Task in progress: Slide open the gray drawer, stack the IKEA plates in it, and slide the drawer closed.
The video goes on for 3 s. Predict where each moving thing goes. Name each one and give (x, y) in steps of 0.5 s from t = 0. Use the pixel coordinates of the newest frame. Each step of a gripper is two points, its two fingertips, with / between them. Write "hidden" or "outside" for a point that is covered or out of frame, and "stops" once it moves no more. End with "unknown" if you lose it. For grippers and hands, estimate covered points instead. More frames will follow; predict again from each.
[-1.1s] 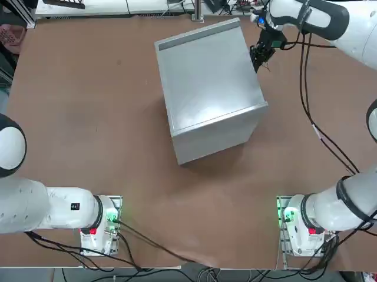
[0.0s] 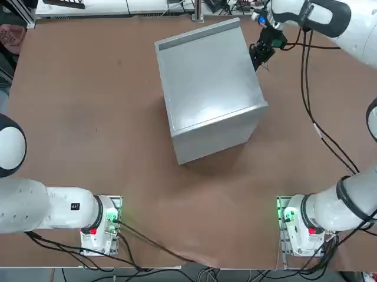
right gripper: (253, 72)/(256, 71) (264, 55)/(269, 54) (287, 35)/(299, 33) (302, 19)/(320, 16) (313, 11)/(335, 9) (323, 18)/(347, 16) (328, 27)/(350, 25)

